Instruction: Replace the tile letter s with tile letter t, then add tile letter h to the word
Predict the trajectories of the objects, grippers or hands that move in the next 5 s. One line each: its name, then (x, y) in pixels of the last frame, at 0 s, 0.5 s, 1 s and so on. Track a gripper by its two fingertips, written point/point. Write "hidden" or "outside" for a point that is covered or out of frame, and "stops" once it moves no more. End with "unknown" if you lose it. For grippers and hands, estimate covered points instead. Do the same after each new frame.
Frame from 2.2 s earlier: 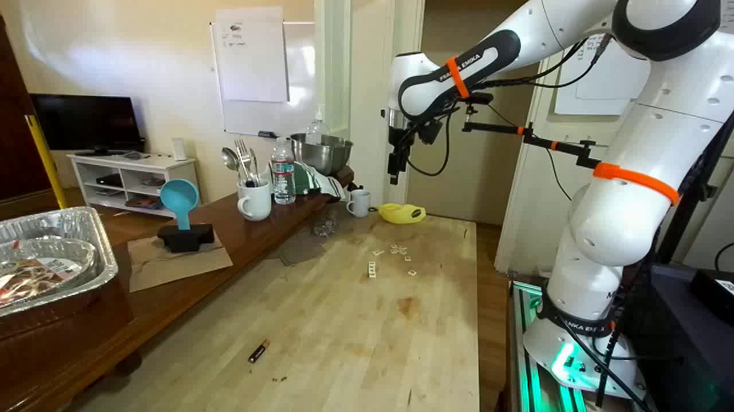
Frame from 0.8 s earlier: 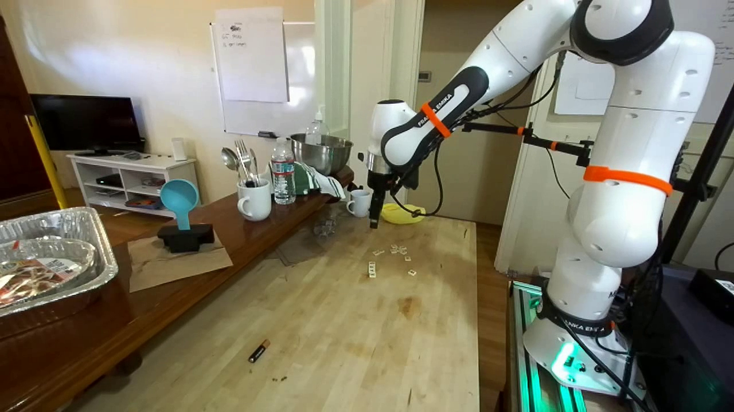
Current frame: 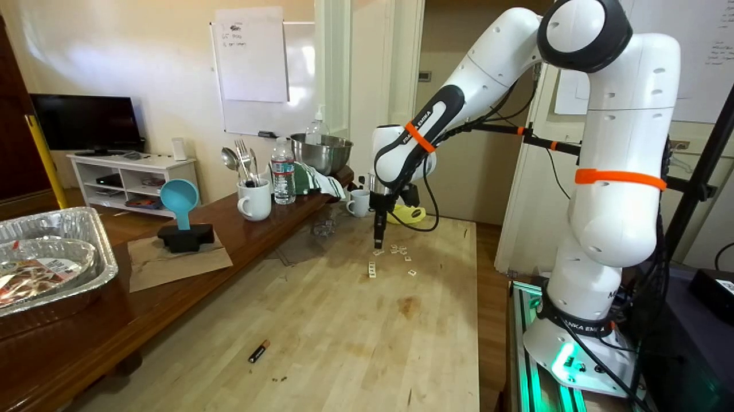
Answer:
gripper: (379, 240)/(378, 248) (375, 253)/(375, 253) (373, 259)/(373, 259) (370, 261)/(370, 261) (369, 262)/(369, 262) (370, 258)/(370, 258) (372, 256)/(372, 256) (370, 260)/(370, 261) (371, 262)/(371, 262) (372, 261)/(372, 261) (380, 255)/(380, 255)

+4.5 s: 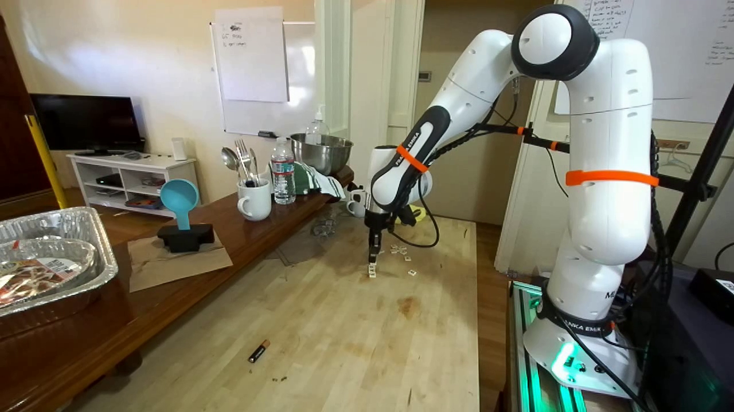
letter tile S: (373, 263) (380, 258) (387, 254) stops
letter tile T: (395, 252) (395, 251) (396, 250) (397, 250) (397, 250) (397, 250) (397, 250) (395, 249) (393, 248) (389, 247) (381, 246)
gripper: (372, 261)/(372, 261) (379, 256)/(379, 256) (389, 250)/(389, 250) (390, 248)/(389, 248) (387, 241)/(387, 241) (394, 246)/(394, 246) (393, 245)/(393, 245) (393, 249)/(393, 249) (392, 247)/(392, 247) (386, 244)/(386, 244) (377, 243)/(377, 243)

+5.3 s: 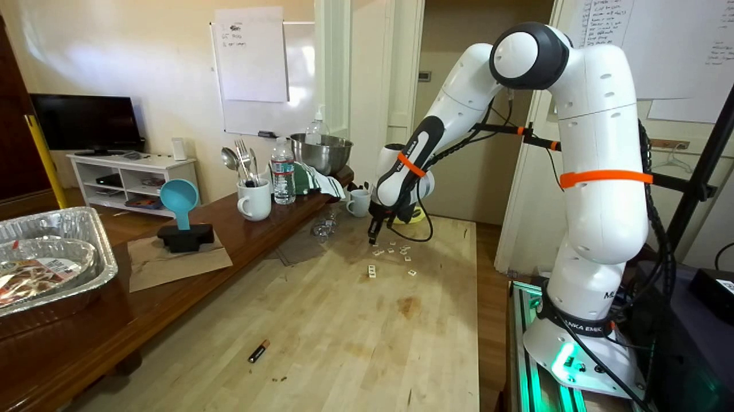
letter tile T: (376, 246) (369, 249) (366, 254) (369, 259) (370, 261) stops
gripper: (372, 243)/(372, 243) (364, 247)/(364, 247) (362, 251)/(361, 251) (365, 256)/(365, 257) (365, 259)/(365, 259) (365, 260)/(365, 260) stops

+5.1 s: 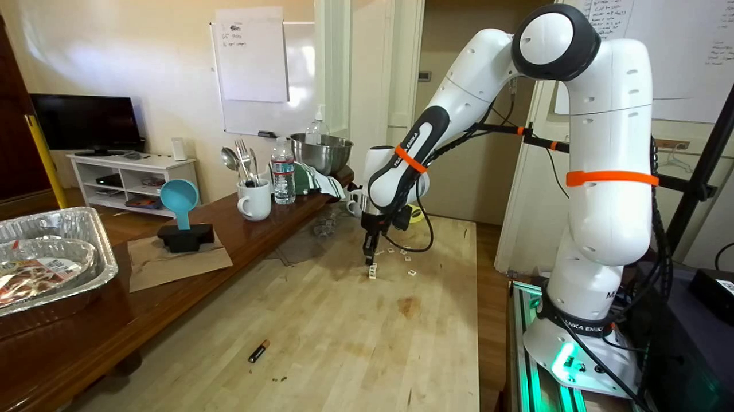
gripper: (370, 263)/(370, 263) (368, 260)/(368, 260) (374, 253)/(374, 253) (392, 252)/(392, 252) (401, 249)/(401, 249) (407, 252)/(407, 252) (405, 253)/(405, 253) (407, 256)/(407, 256) (407, 256)/(407, 256) (403, 255)/(403, 255) (396, 254)/(396, 254)

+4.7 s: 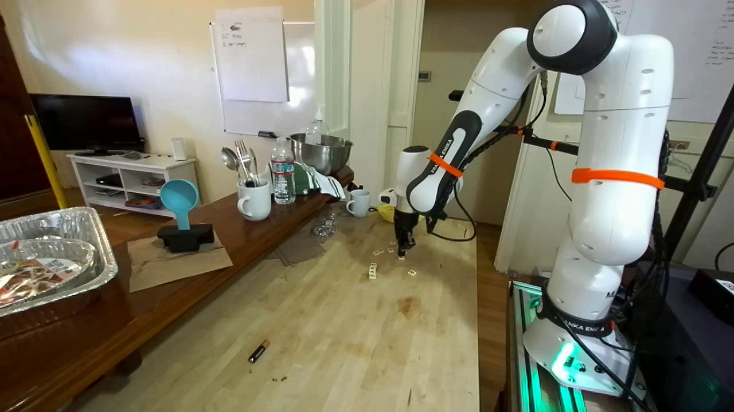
letter tile H: (401, 257) (396, 258) (390, 258) (384, 259) (380, 260) (376, 261) stops
gripper: (401, 255)/(401, 255) (393, 254)/(394, 254) (388, 255)/(388, 255) (384, 256)/(384, 256) (380, 257)/(380, 257) (376, 257)/(376, 258) stops

